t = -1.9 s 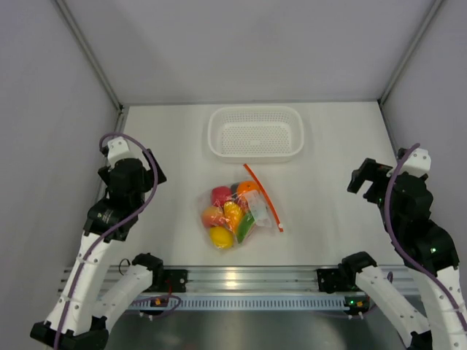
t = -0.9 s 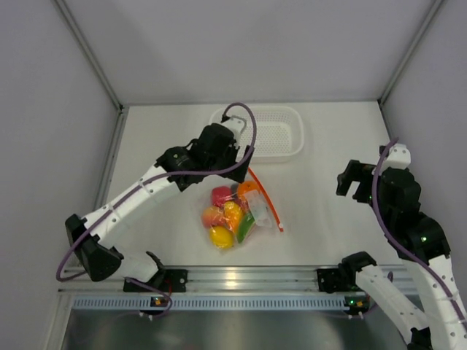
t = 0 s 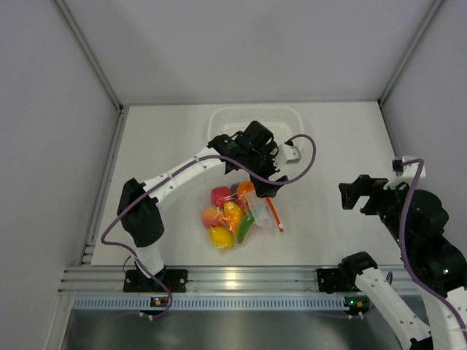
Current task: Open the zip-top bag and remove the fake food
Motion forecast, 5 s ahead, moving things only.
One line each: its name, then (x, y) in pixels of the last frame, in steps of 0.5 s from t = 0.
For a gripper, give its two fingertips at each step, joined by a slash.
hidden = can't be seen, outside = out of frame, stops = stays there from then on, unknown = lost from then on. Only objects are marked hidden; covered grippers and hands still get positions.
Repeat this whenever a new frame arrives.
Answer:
clear zip-top bag with orange zipper: (239, 209) (239, 209) (239, 212) (242, 212) (246, 207) (253, 194) (258, 206) (263, 206) (260, 212) (265, 213) (264, 213)
toy watermelon slice: (246, 226) (246, 226) (246, 229) (251, 227) (257, 219) (268, 204) (278, 212) (280, 213) (278, 218) (279, 219) (278, 222)
yellow-orange toy pepper: (233, 215) (233, 215) (233, 218) (236, 218) (241, 213) (252, 204) (261, 216) (265, 216) (262, 222) stops
yellow toy lemon: (221, 237) (221, 237) (220, 239) (226, 240) (239, 236) (265, 216) (280, 226) (285, 226) (282, 234) (289, 231) (288, 235)
toy orange: (248, 191) (248, 191) (249, 193) (248, 192) (244, 186) (237, 183) (240, 199) (244, 199) (241, 202) (244, 206) (244, 206)
red toy apple: (221, 196) (221, 196) (222, 199) (222, 201) (223, 199) (235, 195) (239, 211) (246, 211) (240, 214) (251, 214) hidden
toy peach: (212, 217) (212, 217) (213, 218) (216, 221) (224, 220) (248, 211) (259, 224) (265, 223) (261, 229) (267, 227) (267, 230)
dark purple toy fruit: (236, 190) (236, 190) (236, 193) (235, 194) (233, 189) (232, 179) (234, 192) hidden hidden hidden hidden
robot's left gripper: (267, 173)/(274, 196) (272, 187)/(271, 206) (271, 207)/(269, 221) (272, 212)/(272, 212) (272, 191)/(272, 191) (268, 176)/(268, 176) (268, 185)/(268, 185) (272, 187)/(272, 187) (271, 189)/(271, 189) (270, 193)/(269, 199) (288, 188)/(284, 201)
robot's right gripper: (341, 183)/(372, 183) (339, 190)/(370, 187) (331, 201)/(359, 192) (332, 202)/(359, 192) (331, 198)/(358, 191) (302, 198)/(319, 185) (290, 201)/(300, 186) (284, 201)/(287, 192) (283, 199)/(283, 197) (281, 199)/(282, 199) (278, 203)/(278, 203)

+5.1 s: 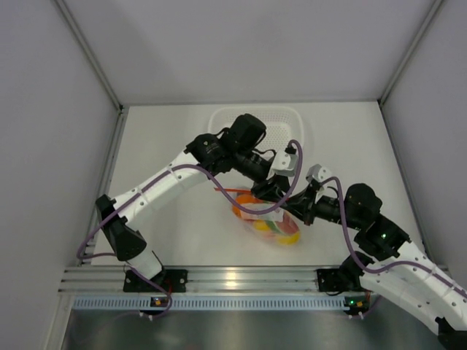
clear zip-top bag with orange zipper: (263, 214) (267, 214) (268, 214) (274, 211) (279, 207) (282, 204) (285, 210) (285, 210) (285, 211) (276, 201) (229, 192)
toy watermelon slice: (277, 223) (279, 223) (280, 223) (290, 218) (297, 213) (300, 209) (301, 216) (299, 217) (299, 218) (294, 207) (241, 183)
red-orange toy mango: hidden hidden hidden hidden hidden hidden hidden hidden hidden (271, 192) (231, 192)
yellow-orange toy pepper: (262, 224) (265, 223) (267, 224) (275, 221) (281, 217) (284, 214) (287, 221) (286, 222) (286, 222) (281, 216) (229, 185)
yellow toy lemon: (287, 236) (290, 238) (291, 238) (298, 232) (301, 227) (303, 223) (313, 229) (312, 228) (313, 230) (303, 218) (231, 181)
toy orange: (244, 206) (248, 204) (248, 205) (254, 205) (261, 203) (266, 199) (268, 205) (266, 208) (266, 208) (260, 209) (229, 205)
toy peach: (267, 230) (269, 232) (271, 233) (276, 229) (280, 224) (282, 220) (289, 226) (289, 226) (289, 227) (281, 221) (217, 194)
dark purple toy fruit: hidden hidden hidden (252, 197) (254, 195) (257, 191) (263, 197) (261, 200) (261, 200) (251, 198) (210, 202)
robot's left gripper: (290, 193)/(287, 204) (290, 191)/(286, 202) (288, 195)/(287, 197) (280, 193)/(280, 193) (252, 184)/(252, 184) (240, 183)/(240, 184) (247, 168)/(250, 180) (267, 175)/(267, 187) (271, 187)/(270, 194) (262, 184)/(262, 184) (228, 170)/(228, 170)
robot's right gripper: (278, 202)/(279, 202) (280, 200)/(280, 200) (281, 200)/(281, 200) (289, 197)/(290, 197) (309, 186)/(309, 186) (313, 185)/(313, 185) (303, 192)/(303, 192) (300, 195)/(300, 195) (300, 194)/(300, 194) (290, 181)/(292, 180) (264, 164)/(279, 158)

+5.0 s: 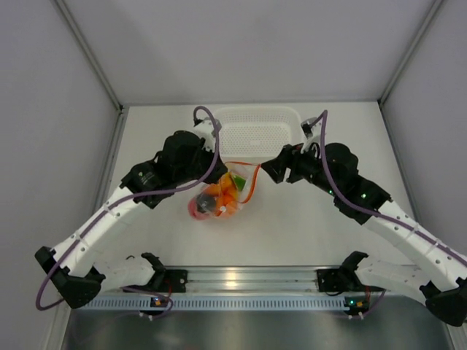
clear zip-top bag with orange zipper: (225, 191) (217, 189) (220, 186) (223, 182) (229, 186) (235, 191) (232, 190) (232, 190) stops
toy watermelon slice: (237, 182) (224, 176) (225, 172) (227, 169) (234, 173) (241, 177) stops
yellow-orange toy pepper: (225, 183) (215, 182) (218, 181) (221, 180) (226, 181) (229, 180) (227, 180) (228, 181) (226, 183) (222, 185) (217, 189)
yellow toy lemon: (225, 179) (216, 177) (218, 176) (221, 174) (223, 175) stops
toy orange: (226, 205) (223, 201) (228, 197) (233, 193) (239, 195) (245, 197) (238, 199) (239, 200) (237, 201) (234, 200) (234, 197)
red toy apple: (198, 209) (200, 214) (206, 213) (212, 211) (217, 211) (221, 212) (214, 212) (214, 211) (211, 212) stops
dark purple toy fruit: (207, 203) (207, 207) (212, 205) (217, 203) (224, 203) (231, 204) (222, 205) (222, 206) (222, 207) (221, 208) (226, 207)
robot's left gripper: (227, 169)/(227, 169) (210, 170)/(210, 170) (214, 166)/(214, 166) (217, 164)/(217, 164) (218, 164)/(218, 164) (213, 168)/(213, 168) (222, 164)/(222, 164) (225, 165)/(225, 165) (228, 166)/(228, 166) (225, 166)/(225, 166) (222, 164)/(222, 164)
robot's right gripper: (262, 164)/(278, 159) (241, 186)/(257, 186) (232, 185)/(245, 186) (241, 173)/(256, 175) (241, 180)/(244, 180) (268, 182)/(269, 182) (257, 178)/(265, 175) (240, 182)/(250, 174) (235, 176)/(243, 170) (238, 170)/(240, 168) (246, 171)/(249, 168)

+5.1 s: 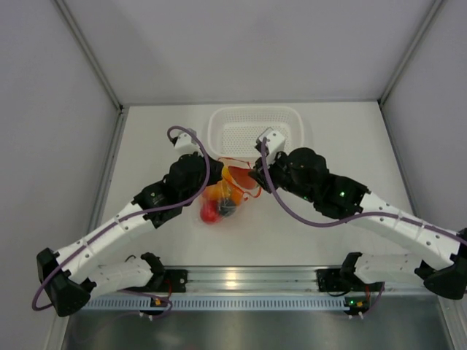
clear zip-top bag with orange zipper: (228, 190) (226, 190) (224, 192) (224, 192) (227, 191) (229, 189) (225, 188) (226, 190) (225, 191) (221, 192) (215, 192)
toy watermelon slice: (242, 177) (269, 150) (272, 133) (264, 150) stops
yellow toy lemon: (226, 174) (221, 175) (220, 176) (223, 177) (226, 175) (229, 173) (226, 173) (227, 176) (226, 175) (220, 173) (211, 172)
toy orange: (233, 196) (230, 196) (227, 198) (227, 200) (233, 198) (237, 197) (233, 196) (233, 198) (233, 200) (231, 202) (223, 201)
red toy apple: (210, 213) (207, 212) (204, 212) (204, 212) (208, 211) (211, 209) (205, 205) (207, 210) (207, 210) (203, 208) (197, 207)
dark purple toy fruit: (226, 207) (223, 208) (219, 209) (220, 211) (224, 208) (227, 206) (221, 205) (223, 210) (222, 211) (218, 212) (213, 211)
robot's left gripper: (221, 163)/(221, 163) (215, 166)/(215, 166) (216, 167)/(216, 167) (218, 167)/(218, 167) (221, 163)/(221, 163) (222, 164)/(222, 164) (221, 165)/(221, 165) (220, 166)/(220, 166) (222, 167)/(222, 167) (218, 169)/(218, 169) (218, 175)/(218, 175)
robot's right gripper: (250, 170)/(253, 168) (291, 133)/(294, 131) (270, 120)/(278, 117) (266, 125)/(286, 120) (245, 177)/(252, 172) (227, 189)/(234, 185) (222, 192)/(232, 187) (236, 185)/(244, 180) (228, 185)/(237, 182) (211, 191)/(227, 185) (209, 194)/(219, 190)

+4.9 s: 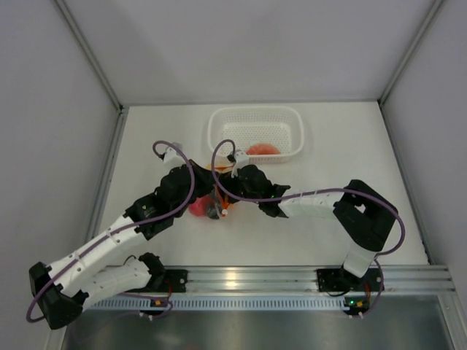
clear zip-top bag with orange zipper: (215, 192) (213, 192) (212, 192) (211, 193) (214, 193) (221, 194) (224, 195) (244, 197) (238, 201) stops
red-orange toy mango: (223, 194) (223, 194) (234, 194) (264, 151) (273, 130) (278, 135) stops
yellow-orange toy pepper: (210, 186) (208, 188) (208, 189) (207, 191) (210, 193) (213, 192) (222, 192) (239, 199) (234, 200) (231, 200) (228, 200)
yellow toy lemon: (212, 172) (208, 171) (211, 178) (213, 182) (217, 182) (222, 182) (226, 184) (230, 189) (232, 189) hidden hidden
toy orange: (225, 201) (219, 201) (217, 199) (216, 198) (221, 199) (228, 199) (232, 202) (251, 199) (242, 205) (243, 201) (246, 202)
red toy apple: (198, 206) (194, 208) (193, 208) (191, 208) (195, 210) (204, 213) (206, 212) (242, 222) (234, 225) (238, 218) (233, 221)
toy peach: (204, 195) (204, 198) (204, 198) (201, 199) (206, 199) (208, 198) (214, 198) (235, 205) (223, 208) stops
dark purple toy fruit: (215, 211) (208, 212) (206, 212) (206, 212) (212, 213) (221, 214) (224, 215) (257, 212) (251, 217) (256, 210) (253, 214)
robot's left gripper: (217, 173)/(217, 173) (216, 175)/(216, 175) (210, 172)/(210, 172) (208, 171)/(208, 171) (213, 171)/(213, 171) (216, 169)/(216, 169) (227, 173)/(227, 173) (240, 171)/(240, 171) (240, 179)/(240, 179) (241, 184)/(241, 184) (235, 180)/(235, 180)
robot's right gripper: (209, 195)/(224, 189) (208, 194)/(217, 190) (233, 202)/(242, 196) (269, 156)/(281, 154) (269, 136)/(287, 133) (257, 161)/(267, 159) (231, 179)/(239, 175) (230, 175)/(242, 173) (230, 186)/(246, 180) (223, 187)/(239, 182) (228, 187)/(240, 183)

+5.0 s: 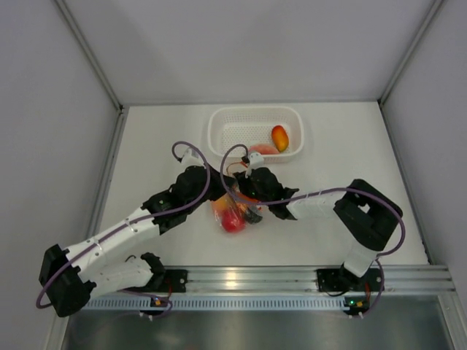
clear zip-top bag with orange zipper: (237, 199) (247, 200) (246, 190) (237, 191) (241, 195) (242, 195) (238, 199) (234, 200) stops
yellow-orange toy pepper: (228, 200) (236, 196) (244, 189) (229, 188) (228, 197) (228, 199) (223, 205) (220, 207) (226, 202) (245, 174) (268, 142)
yellow toy lemon: hidden (245, 181) (245, 176) (230, 177) (234, 182) (235, 182) (231, 182) (227, 184) (225, 183) stops
toy orange: (246, 202) (255, 207) (254, 198) (244, 199) (247, 206) (251, 203) (248, 206) (244, 206) (240, 203) stops
red toy apple: (233, 221) (244, 227) (247, 214) (229, 215) (226, 216) (231, 217) (226, 221) (223, 223) (220, 222) stops
toy peach: (221, 206) (235, 212) hidden hidden hidden hidden (222, 207) (217, 208) (217, 203) stops
dark purple toy fruit: (252, 214) (258, 219) (252, 214) (233, 215) (236, 219) (245, 217) (242, 220) (239, 222) (236, 220) stops
robot's left gripper: (234, 180)/(234, 180) (229, 178)/(229, 178) (220, 172)/(220, 172) (217, 168)/(217, 168) (222, 173)/(222, 173) (224, 174)/(224, 174) (223, 180)/(223, 180) (220, 180)/(220, 180) (218, 178)/(218, 178) stops
robot's right gripper: (229, 188)/(241, 184) (241, 190)/(252, 184) (239, 186)/(249, 177) (237, 186)/(240, 182) (229, 186)/(237, 179) (233, 185)/(248, 180) (225, 193)/(240, 193) (223, 194)/(232, 195) (232, 189)/(243, 189) (250, 164)/(262, 163) (266, 127)/(278, 128)

